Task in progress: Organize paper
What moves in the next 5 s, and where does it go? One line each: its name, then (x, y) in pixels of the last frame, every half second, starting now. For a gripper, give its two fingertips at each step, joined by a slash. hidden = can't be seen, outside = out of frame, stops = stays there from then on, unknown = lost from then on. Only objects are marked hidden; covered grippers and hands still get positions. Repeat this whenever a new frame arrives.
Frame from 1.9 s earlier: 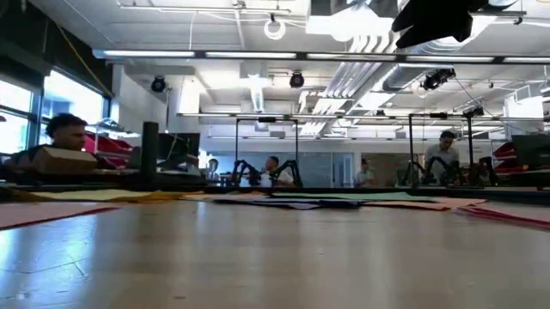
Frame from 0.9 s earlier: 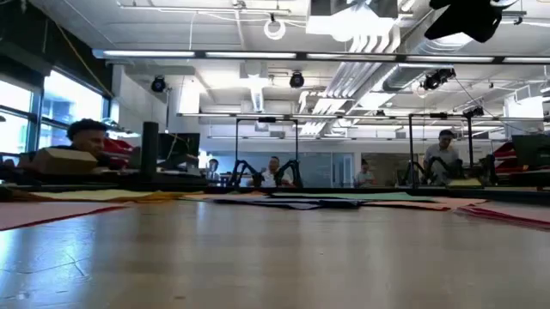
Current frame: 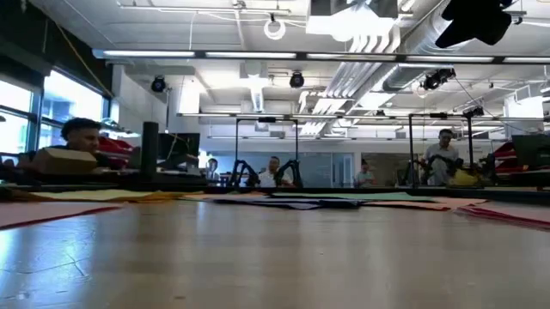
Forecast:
salmon paper sheet: (234, 197) (234, 197) (234, 197) (234, 197) (234, 197) (234, 197) (234, 197) (234, 197) (246, 197) (262, 198) (262, 198)
lavender paper sheets: (285, 203) (285, 203) (285, 203) (285, 203) (285, 203) (285, 203) (285, 203) (285, 203) (304, 203) (332, 203) (332, 203)
green paper sheet: (357, 197) (357, 197) (357, 197) (357, 197) (357, 197) (357, 197) (357, 197) (357, 197) (366, 197) (378, 197) (378, 197)
peach paper sheet: (425, 203) (425, 203) (425, 203) (425, 203) (425, 203) (425, 203) (425, 203) (425, 203) (438, 203) (455, 203) (455, 203)
left gripper: outside outside outside outside outside (145, 85)/(174, 67) (222, 139)/(239, 132) (217, 178)/(234, 175) (238, 192)/(253, 190) (250, 186)/(263, 186) (211, 192)/(227, 192)
right gripper: (442, 17)/(436, 46) (454, 20)/(445, 51) (457, 13)/(452, 37) outside outside (407, 10)/(409, 35) (358, 25)/(373, 49) (356, 26)/(376, 53) (356, 27)/(375, 56) (355, 32)/(376, 60) (352, 37)/(374, 64)

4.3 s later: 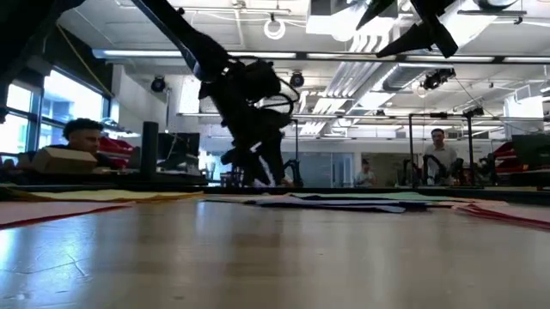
salmon paper sheet: (262, 198) (262, 198) (262, 198) (264, 198) (280, 196) (293, 196) (296, 197) (294, 199) (294, 199) (297, 199) (305, 200)
lavender paper sheets: (332, 203) (332, 203) (331, 203) (333, 203) (352, 204) (370, 204) (373, 204) (376, 204) stops
peach paper sheet: (455, 203) (455, 203) (455, 203) (457, 203) (466, 204) (473, 204) stops
left gripper: (268, 185)/(279, 185) (222, 187)/(238, 188) (208, 199)/(222, 199) (216, 196)/(224, 197) (233, 186)/(238, 186) (246, 180)/(252, 179) (253, 182)/(263, 179) (253, 186)/(269, 182) (249, 195)/(264, 192) (248, 196)/(264, 193) (254, 185)/(272, 183)

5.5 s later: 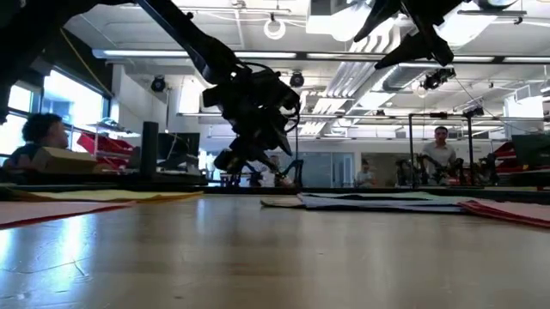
salmon paper sheet: (313, 200) (300, 200) (287, 199) (279, 199) (280, 199) (284, 199) (286, 199) (288, 199) (301, 196) (315, 193) (304, 189)
lavender paper sheets: (382, 204) (364, 204) (345, 204) (333, 203) (335, 203) (342, 203) (347, 203) (351, 203) (359, 202) (369, 200) (360, 199)
green paper sheet: (389, 197) (384, 197) (379, 197) (376, 197) (376, 197) (379, 197) (380, 197) stops
peach paper sheet: (476, 204) (468, 204) (460, 204) (455, 203) (456, 203) (461, 203) (463, 203) (465, 203) stops
left gripper: (260, 175)/(279, 173) (258, 179)/(273, 175) (256, 182)/(266, 178) (248, 189)/(257, 185) (236, 196)/(248, 193) (241, 185)/(257, 182) (242, 189)/(259, 185) (241, 197)/(259, 191) (253, 189)/(269, 184) (276, 180)/(287, 169) (270, 171)/(275, 168)

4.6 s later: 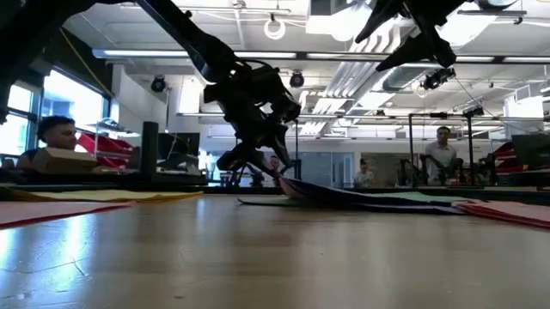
salmon paper sheet: (318, 192) (301, 188) (239, 133) (107, 64) (50, 150) (11, 217) (42, 212) (53, 203) (39, 207) (33, 209) (30, 210)
lavender paper sheets: (371, 199) (357, 199) (301, 202) (295, 203) stops
green paper sheet: (387, 197) (383, 197) (371, 197) stops
peach paper sheet: (470, 203) (467, 203) (443, 203) stops
left gripper: (280, 178)/(290, 167) (267, 170)/(272, 168) (213, 50)/(218, 49) outside outside outside outside outside outside outside outside
right gripper: (355, 42)/(376, 70) (355, 42)/(376, 70) (357, 47)/(374, 70) (356, 52)/(370, 71) (351, 55)/(369, 76) (346, 62)/(367, 85) (342, 83)/(363, 102) stops

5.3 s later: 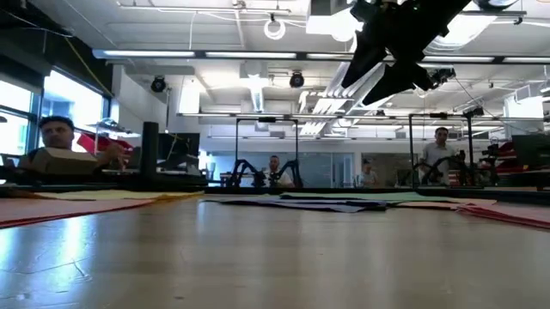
left gripper: outside outside outside outside outside outside (81, 134)/(91, 137) (144, 209)/(158, 205) (0, 229)/(56, 220) (82, 183)/(130, 180) (319, 142)/(330, 130)
right gripper: (342, 87)/(363, 105) (342, 87)/(363, 105) (342, 87)/(363, 105) (342, 87)/(362, 105) (342, 86)/(362, 105) (342, 86)/(362, 106) (343, 86)/(363, 106) (343, 86)/(363, 106) (345, 87)/(363, 106) (360, 66)/(377, 90) (414, 39)/(430, 67)

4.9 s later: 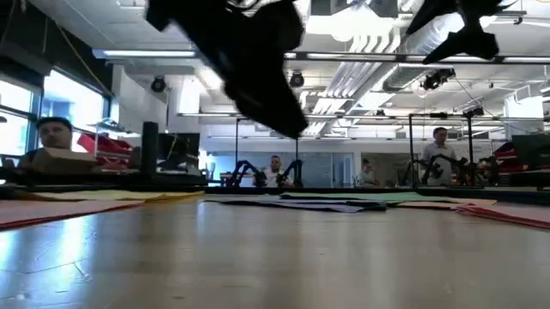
left gripper: (296, 139)/(307, 125) (414, 152)/(421, 148) (443, 199)/(448, 194) (451, 207)/(451, 187) (442, 206)/(444, 193) (452, 205)/(458, 200) (483, 208)/(490, 203) (505, 211)/(512, 207) (496, 210)/(503, 205) (517, 220)/(525, 215) (526, 208)/(535, 202)
right gripper: (407, 33)/(423, 64) (443, 60)/(457, 80) (465, 63)/(480, 84) (466, 60)/(483, 83) (465, 60)/(482, 83) (465, 61)/(482, 83) (468, 60)/(486, 83) (471, 60)/(488, 82) (464, 59)/(478, 81) (460, 58)/(472, 81) (460, 58)/(473, 80)

